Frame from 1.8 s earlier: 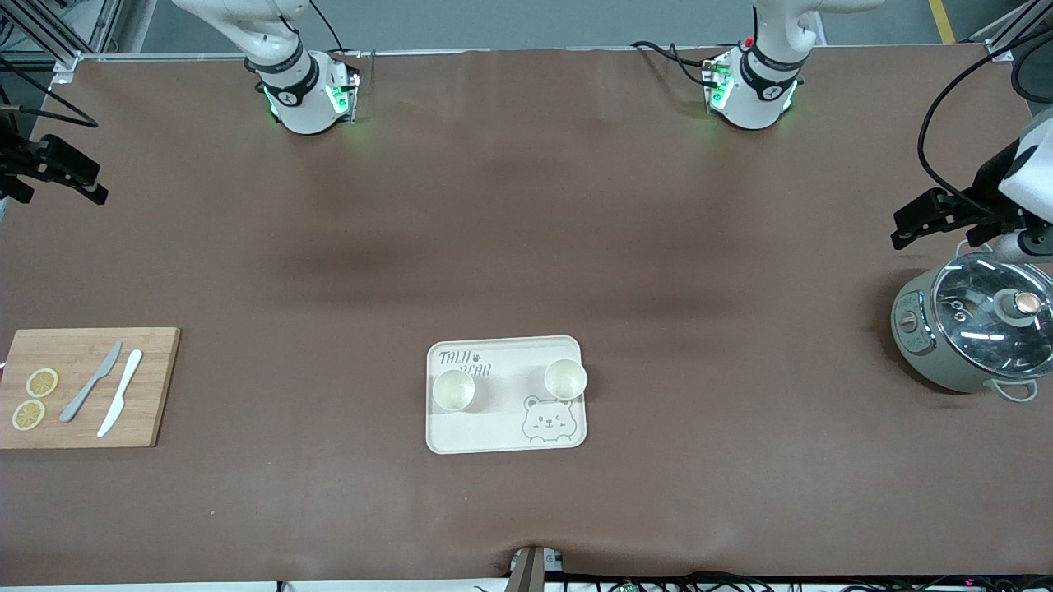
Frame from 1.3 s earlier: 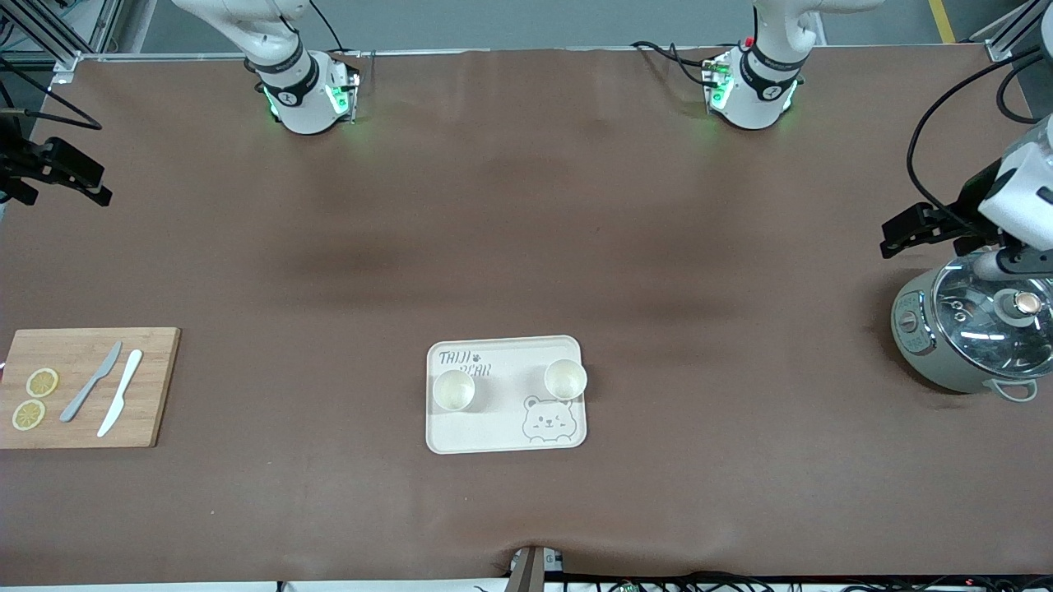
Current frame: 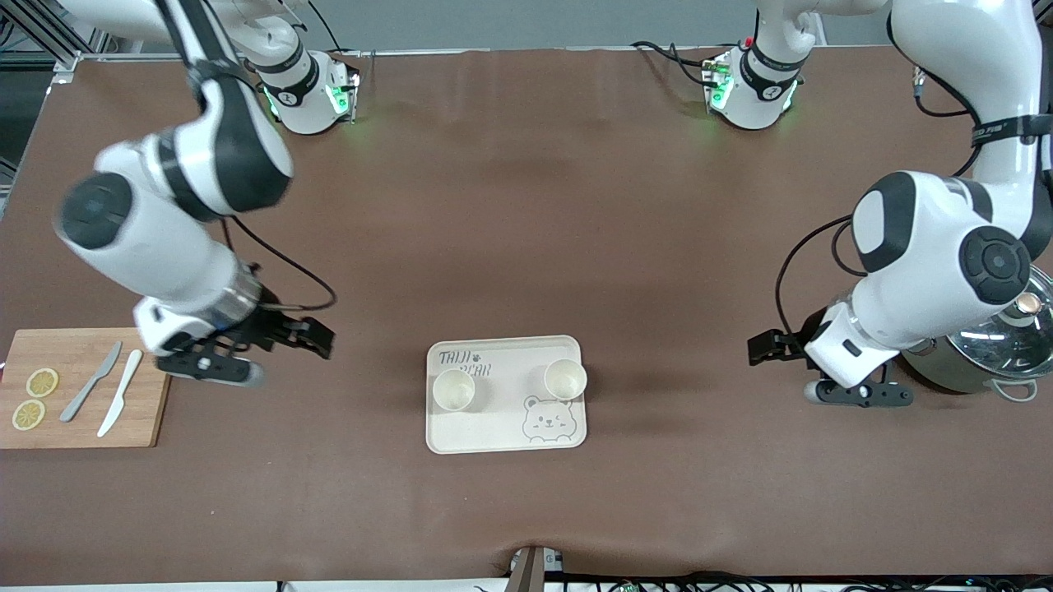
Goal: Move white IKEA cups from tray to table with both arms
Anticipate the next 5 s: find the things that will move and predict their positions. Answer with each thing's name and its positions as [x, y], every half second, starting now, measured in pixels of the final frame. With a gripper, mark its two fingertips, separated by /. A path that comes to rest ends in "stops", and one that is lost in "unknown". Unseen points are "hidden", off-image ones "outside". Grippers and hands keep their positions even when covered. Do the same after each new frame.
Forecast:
white cup: [454, 390] [454, 390] [454, 390] [454, 390] [454, 390] [454, 390] [454, 390] [449, 389] [377, 398] [289, 404] [227, 405]
white cup: [564, 380] [564, 380] [564, 380] [564, 380] [564, 380] [564, 380] [564, 380] [563, 379] [585, 385] [641, 396] [706, 406]
robot's left gripper: [751, 360]/[804, 363] [693, 385]/[744, 384] [616, 382]/[665, 379] [597, 390]/[643, 385] [574, 386]/[619, 383] [560, 381]/[604, 377] [569, 381]/[592, 380] [581, 382]/[582, 382] [592, 386]/[594, 386] [655, 394]/[657, 394] [724, 409]/[726, 409]
robot's right gripper: [275, 346]/[328, 353] [367, 377]/[415, 384] [393, 381]/[439, 386] [409, 384]/[453, 388] [418, 386]/[461, 390] [427, 388]/[459, 390] [443, 390]/[445, 390] [443, 394]/[445, 394] [376, 402]/[378, 402] [257, 415]/[259, 415] [213, 415]/[215, 414]

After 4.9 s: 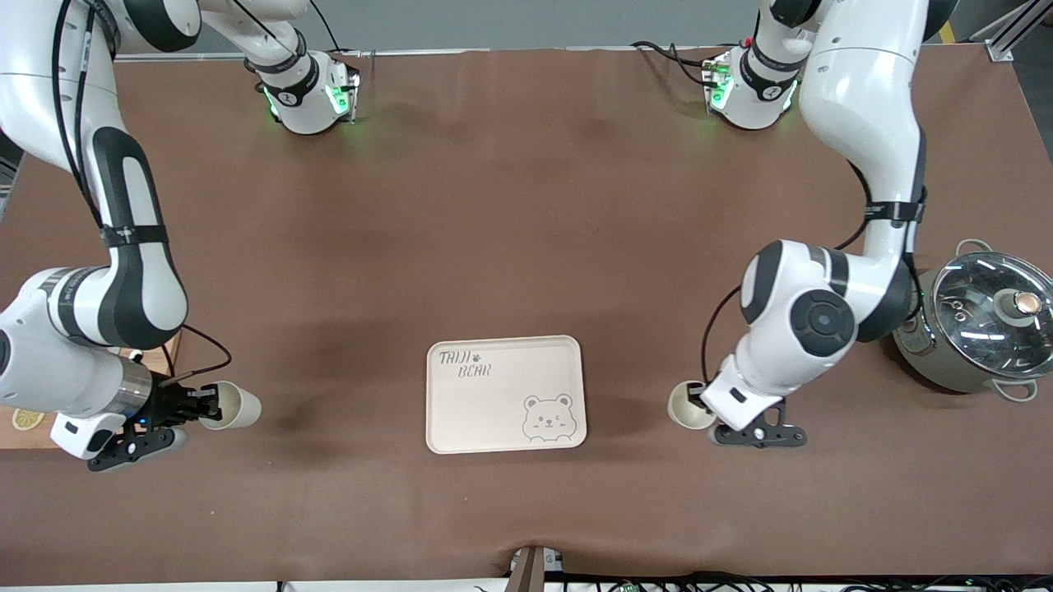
white cup: [230, 406] [233, 410] [239, 416] [242, 419] stops
white cup: [691, 405] [759, 410] [795, 410] stops
robot's left gripper: [709, 407]/[711, 407] [777, 415]/[779, 415] [819, 411]/[821, 411] [818, 412]/[819, 412] [815, 411]/[817, 412] [806, 411]/[827, 413] [811, 414]/[861, 418] [839, 387]/[895, 390] [870, 335]/[929, 332] [898, 308]/[964, 305] [917, 263]/[988, 260]
robot's right gripper: [217, 416]/[219, 415] [220, 420]/[222, 419] [227, 427]/[228, 427] [230, 431]/[232, 430] [231, 432]/[233, 431] [220, 437]/[242, 427] [204, 443]/[247, 423] [198, 429]/[242, 412] [159, 366]/[209, 353] [86, 238]/[148, 228] [43, 195]/[113, 197]

